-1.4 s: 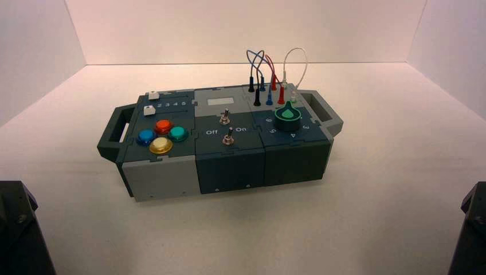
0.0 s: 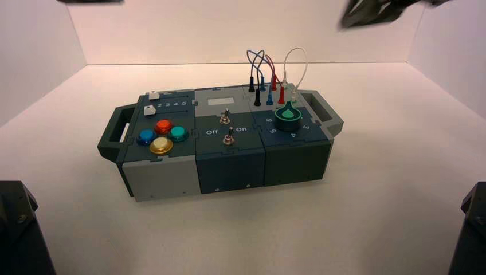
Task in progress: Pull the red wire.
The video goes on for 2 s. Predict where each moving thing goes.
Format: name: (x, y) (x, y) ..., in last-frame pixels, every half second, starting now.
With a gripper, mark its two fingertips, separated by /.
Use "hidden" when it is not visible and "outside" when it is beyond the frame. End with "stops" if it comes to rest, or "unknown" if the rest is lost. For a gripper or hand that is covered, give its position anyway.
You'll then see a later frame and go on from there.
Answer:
red wire: (276, 81) (276, 81) (278, 78) (282, 73) (286, 69)
robot's left gripper: outside (141, 36)/(142, 36) (144, 29)/(145, 29) (144, 26)/(145, 26) (142, 21)/(142, 21)
robot's right gripper: (337, 27)/(352, 28) (272, 87)/(308, 84) (262, 92)/(294, 89) (282, 88)/(289, 87) (297, 69)/(304, 68)

